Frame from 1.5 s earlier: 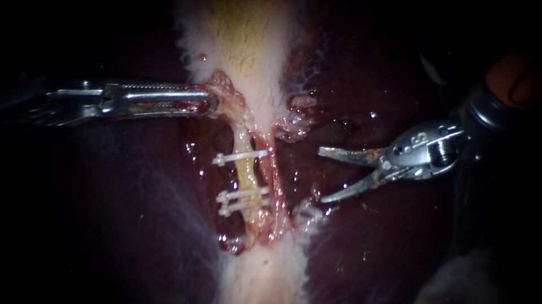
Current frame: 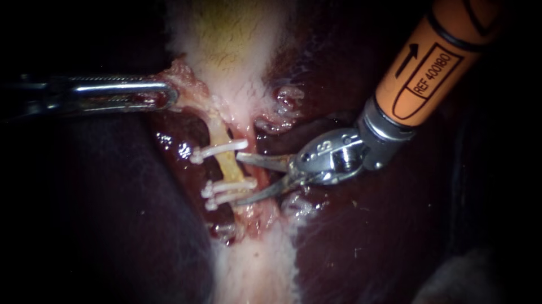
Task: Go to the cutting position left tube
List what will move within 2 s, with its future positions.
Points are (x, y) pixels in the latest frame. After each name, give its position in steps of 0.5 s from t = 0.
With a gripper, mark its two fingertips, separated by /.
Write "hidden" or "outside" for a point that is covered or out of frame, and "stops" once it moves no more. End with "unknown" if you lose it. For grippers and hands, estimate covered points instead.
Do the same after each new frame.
yellow tube with white clips: (228, 165) (227, 165) (222, 168) (214, 174) (211, 177)
right gripper: (237, 156)/(232, 204) (220, 149)/(210, 192) (197, 161)/(193, 200) (176, 174)/(179, 218) (168, 178)/(171, 221)

